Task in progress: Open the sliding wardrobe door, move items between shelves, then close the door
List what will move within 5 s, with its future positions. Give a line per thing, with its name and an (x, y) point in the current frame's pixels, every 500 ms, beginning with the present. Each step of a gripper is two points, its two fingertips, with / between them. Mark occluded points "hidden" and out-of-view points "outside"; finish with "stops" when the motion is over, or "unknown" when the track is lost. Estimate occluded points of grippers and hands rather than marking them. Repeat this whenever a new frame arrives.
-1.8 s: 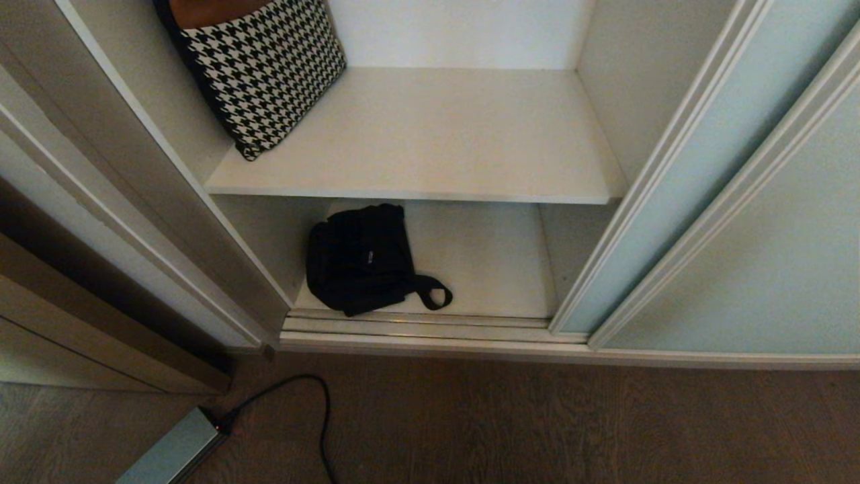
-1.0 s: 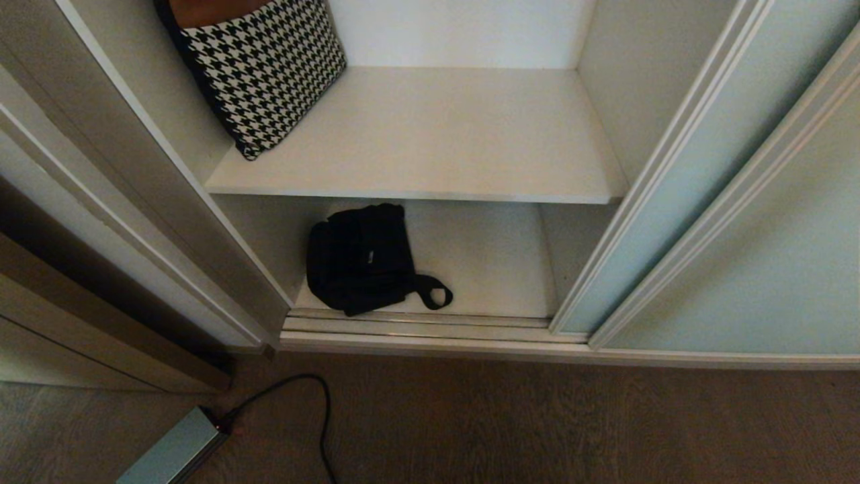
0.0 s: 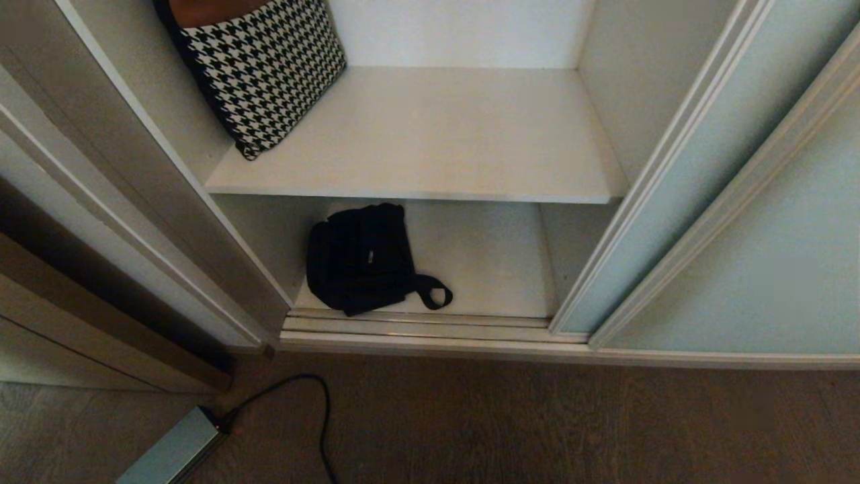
frosted glass sliding wardrobe door: (766, 239) (766, 239) (766, 239) (766, 239) (766, 239) (766, 239) (766, 239) (763, 236) (753, 220) (741, 202) (730, 196)
black gripper with white taped fingers: outside outside outside (838, 155)/(837, 161) (815, 164)/(813, 170) (793, 169)/(790, 176) (784, 168)/(783, 174) (769, 171)/(767, 177) (718, 173)/(715, 179) (657, 175)/(656, 181) (700, 147)/(698, 155)

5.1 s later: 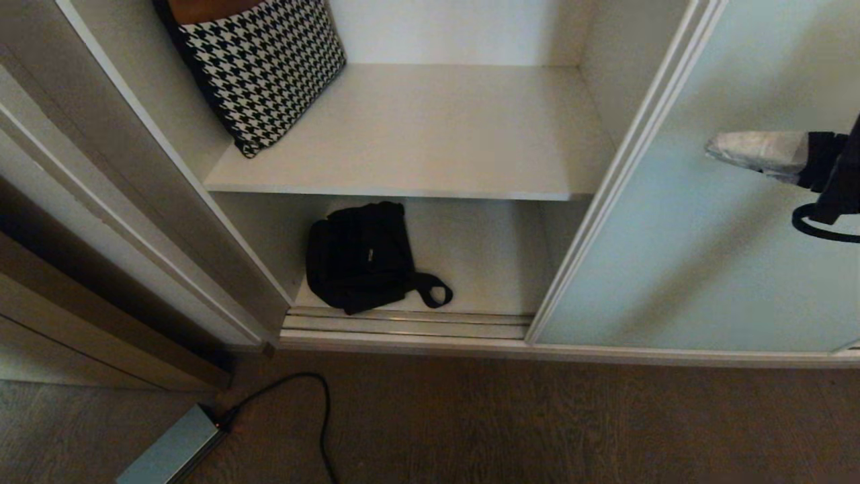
frosted glass sliding wardrobe door: (728, 195) (725, 192) (724, 192) (724, 192) (724, 192) (717, 189) (704, 184) (673, 173) (636, 165) (607, 159) (586, 155)
black gripper with white taped fingers: (708, 142)/(705, 151) (673, 158)/(671, 163) (658, 158)/(657, 163) (645, 158)/(644, 162) (632, 157)/(632, 161) (612, 164)/(612, 168) (582, 161)/(582, 165) (520, 158)/(520, 162) (585, 145)/(583, 153) outside outside

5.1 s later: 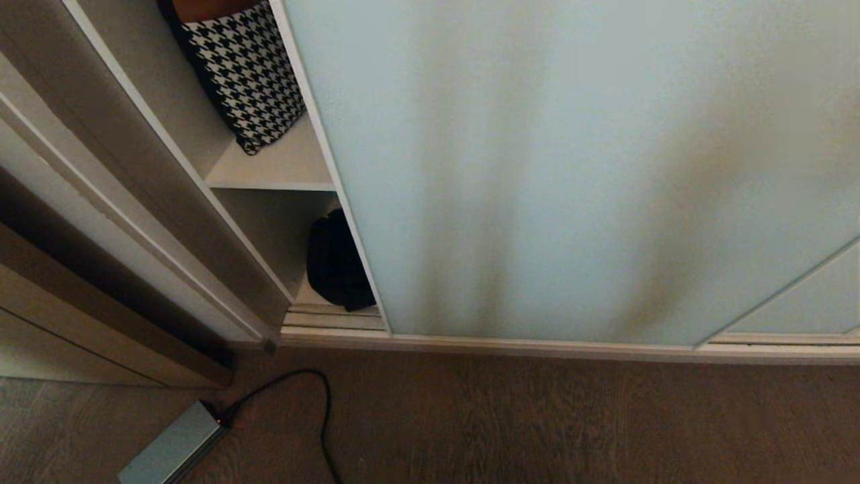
frosted glass sliding wardrobe door: (583, 155) (573, 153) (567, 151) (566, 151) (566, 151) (566, 151) (566, 151) (566, 151) (566, 151) (565, 151) (557, 149)

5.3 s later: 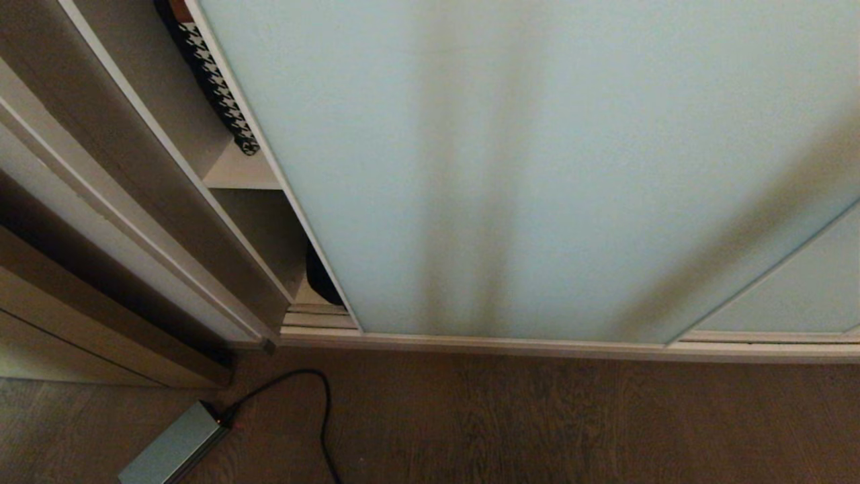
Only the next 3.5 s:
frosted glass sliding wardrobe door: (548, 148) (509, 144) (468, 142) (434, 142) stops
black gripper with white taped fingers: outside (822, 192)/(820, 196) (784, 207)/(782, 212) (767, 225)/(766, 229) outside outside outside outside

